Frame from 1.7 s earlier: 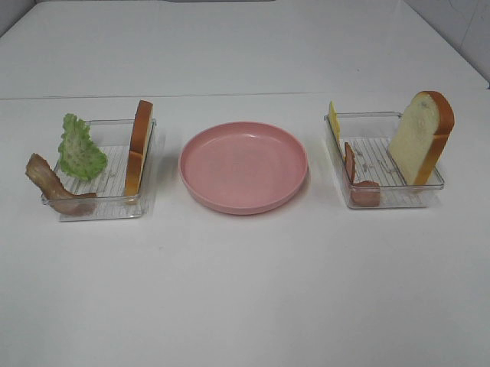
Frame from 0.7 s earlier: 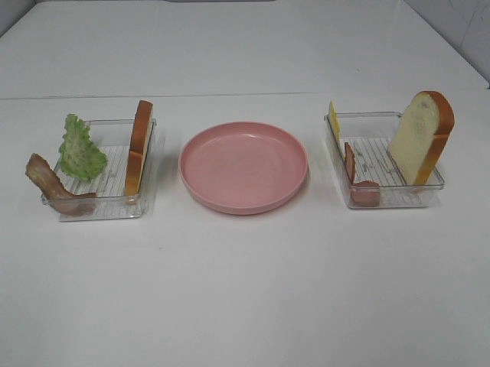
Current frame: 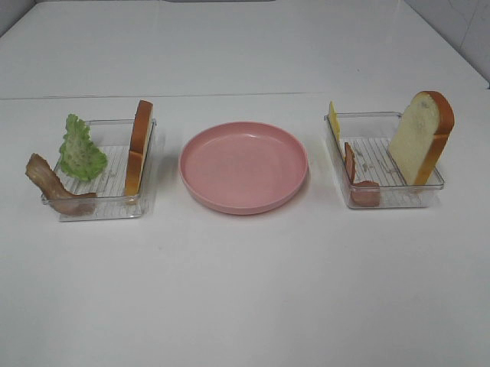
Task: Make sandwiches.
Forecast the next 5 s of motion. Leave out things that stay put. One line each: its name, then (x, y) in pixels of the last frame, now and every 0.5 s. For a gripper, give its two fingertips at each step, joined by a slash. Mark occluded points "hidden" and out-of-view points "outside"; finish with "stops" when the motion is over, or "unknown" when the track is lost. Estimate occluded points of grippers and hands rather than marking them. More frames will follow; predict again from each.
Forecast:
white bread slice: (139, 150) (139, 150) (139, 150) (139, 150) (139, 150) (139, 150) (139, 150) (139, 150) (138, 150) (134, 152) (151, 119)
left gripper: outside outside outside (3, 95)/(21, 94) (57, 91)/(119, 88) (120, 85)/(179, 91) (118, 105)/(175, 112) (117, 125)/(172, 133) (124, 136)/(160, 143) (127, 131)/(147, 138) (140, 94)/(161, 101)

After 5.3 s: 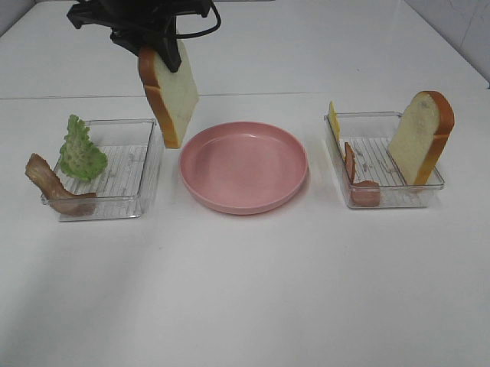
white bread slice: (168, 92) (222, 112) (245, 133) (249, 146) (248, 156) (249, 158) (244, 165) stops
left gripper: (153, 64)/(175, 71) (206, 100)/(221, 93) (230, 125)/(242, 116) (231, 138)/(249, 127) (225, 145)/(263, 131) (214, 139)/(258, 142) (199, 132)/(245, 147) (188, 96)/(234, 108) (120, 45)/(171, 51) (31, 67)/(87, 68) (25, 117)/(79, 118)

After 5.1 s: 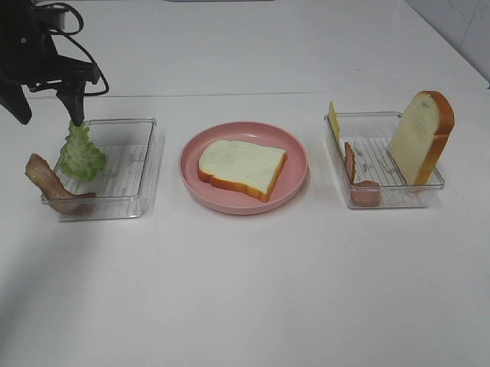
green lettuce leaf: (81, 151) (81, 151) (81, 152) (80, 150) (79, 148) (139, 101) (208, 48) (253, 88) (269, 137) (251, 146) (237, 154)
left gripper: (25, 124)/(78, 125) (35, 133)/(82, 135) (44, 143)/(87, 145) (53, 142)/(78, 143) (61, 141)/(69, 141) (123, 96)/(129, 93) (193, 44)/(198, 39) (242, 84)/(247, 78) (258, 132)/(263, 127) (235, 142)/(240, 138) (212, 147)/(228, 144)

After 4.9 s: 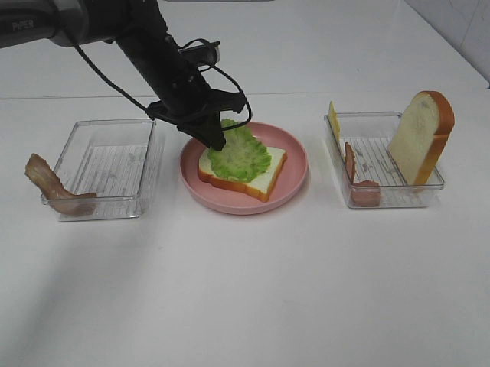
brown bacon strip: (56, 190) (56, 190) (56, 190) (56, 190) (56, 190) (56, 190) (56, 190) (56, 190) (56, 191) (56, 182) (95, 155)
left gripper: (217, 150)/(224, 146) (193, 132)/(230, 132) (148, 84)/(191, 87) (70, 67)/(115, 67) (0, 115)/(36, 114) (1, 155)/(49, 154) (11, 174)/(56, 173) (21, 183)/(60, 182) (34, 185)/(53, 183) (41, 174)/(46, 172) (81, 147)/(87, 144)

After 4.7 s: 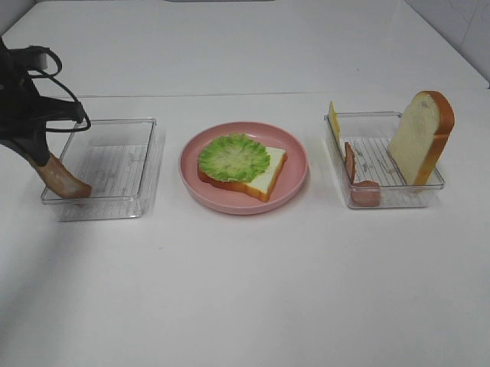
brown bacon strip: (56, 174) (130, 137) (203, 100) (238, 100) (248, 124) (247, 140) (240, 148) (237, 155) stops
left gripper: (40, 166)/(45, 164) (118, 130)/(123, 126) (196, 93)/(201, 89) (232, 95)/(236, 89) (239, 121)/(243, 116) (237, 137)/(242, 132) (218, 141)/(241, 128) (185, 132)/(228, 115) (158, 116)/(205, 106) outside outside

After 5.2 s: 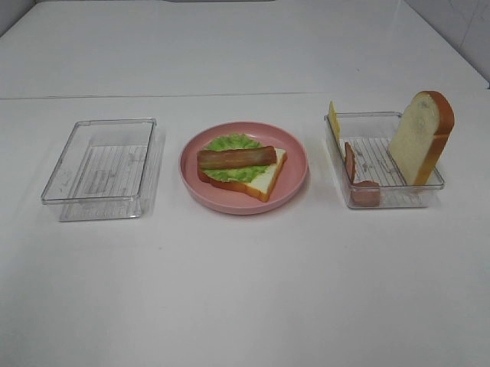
reddish bacon strip: (358, 180) (358, 180) (358, 180) (358, 180) (358, 180) (358, 180) (358, 180) (358, 180) (358, 180) (359, 177) (353, 143)
right gripper: outside outside outside outside (433, 90)/(488, 89) (350, 113)/(404, 112) (339, 138)/(383, 137) (333, 162)/(368, 161) (336, 168)/(364, 167) (349, 166)/(355, 166) (352, 129)/(358, 129)

